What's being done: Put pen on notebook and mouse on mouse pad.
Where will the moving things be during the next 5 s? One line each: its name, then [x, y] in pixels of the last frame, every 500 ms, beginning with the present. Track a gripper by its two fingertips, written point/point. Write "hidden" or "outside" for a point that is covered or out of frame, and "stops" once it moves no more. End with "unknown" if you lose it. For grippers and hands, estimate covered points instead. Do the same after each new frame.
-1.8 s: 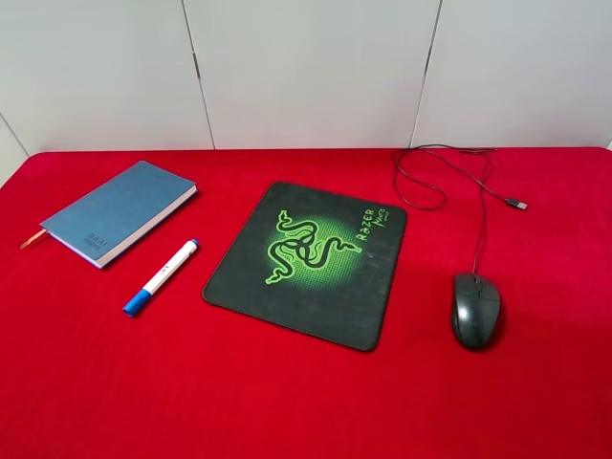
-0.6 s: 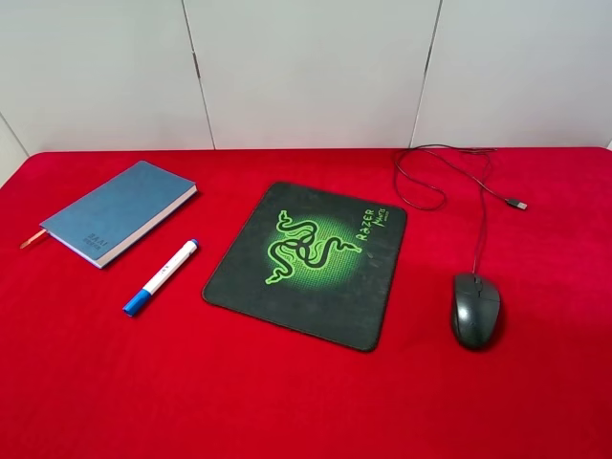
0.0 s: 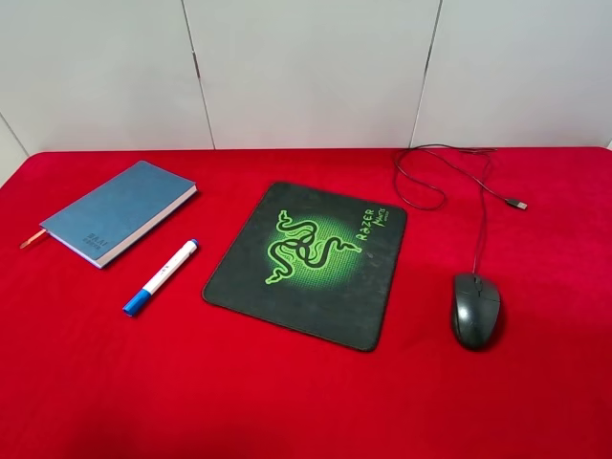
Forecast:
white marker pen with blue cap: [161, 277] [161, 277] [161, 277] [161, 277] [161, 277] [161, 277] [161, 277] [161, 277] [157, 276] [154, 273] [139, 257]
left gripper: outside [100, 247]/[16, 233] [144, 271]/[70, 258] [176, 288]/[112, 274] [180, 285]/[118, 267] [180, 284]/[123, 265] [174, 282]/[129, 268] [170, 283]/[134, 272] [164, 283]/[142, 273] [159, 280]/[146, 272] [144, 263]/[132, 255]

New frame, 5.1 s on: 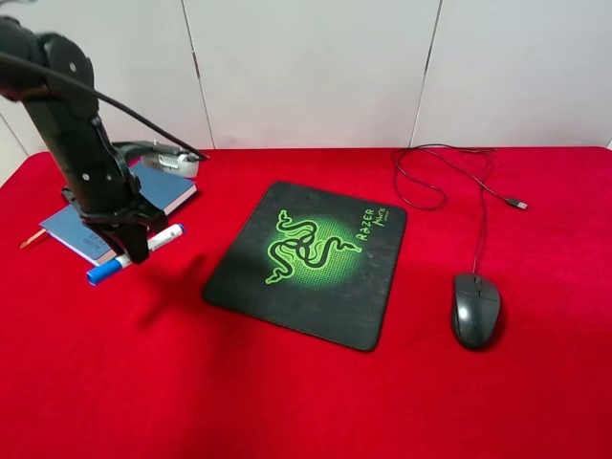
white marker pen with blue cap: [136, 254] [89, 218] [60, 194] [63, 185] [87, 186] [105, 198] [114, 205] stops
left gripper: [142, 260]/[129, 251] [96, 226]/[82, 216] [68, 202]/[54, 192] [70, 193]/[57, 184] [92, 193]/[81, 185] [109, 204]/[99, 196] [119, 210]/[106, 202] [131, 214]/[95, 200] [134, 207]/[84, 189] [103, 173]/[52, 156] [55, 135]/[10, 117]

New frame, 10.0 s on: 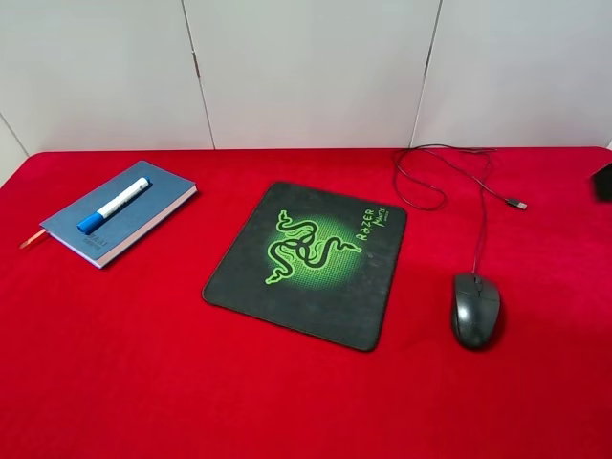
black wired mouse: [475, 311] [475, 311] [475, 311] [475, 311] [475, 311] [475, 311] [476, 309] [476, 291] [456, 244] [407, 212] [339, 227]
right gripper: [595, 194]/[610, 191] [504, 257]/[591, 252] [470, 281]/[551, 277] [437, 297]/[511, 293] [434, 310]/[506, 304] [439, 314]/[506, 306] [449, 312]/[500, 304] [451, 296]/[499, 289] [430, 248]/[479, 240] [381, 216]/[431, 208] [314, 233]/[362, 225]

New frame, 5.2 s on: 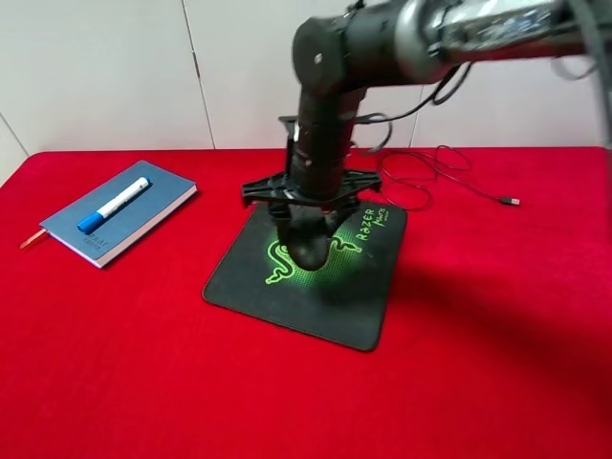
black wired mouse: [306, 235] [315, 239] [318, 246] [319, 252] stops
right gripper: [282, 242]/[329, 234] [294, 246]/[337, 236] [287, 250]/[339, 237] [275, 254]/[340, 239] [266, 231]/[335, 215] [253, 195]/[327, 176] [294, 204]/[371, 175] [396, 263]/[475, 216] [519, 315]/[583, 275] [609, 287]/[610, 263] outside

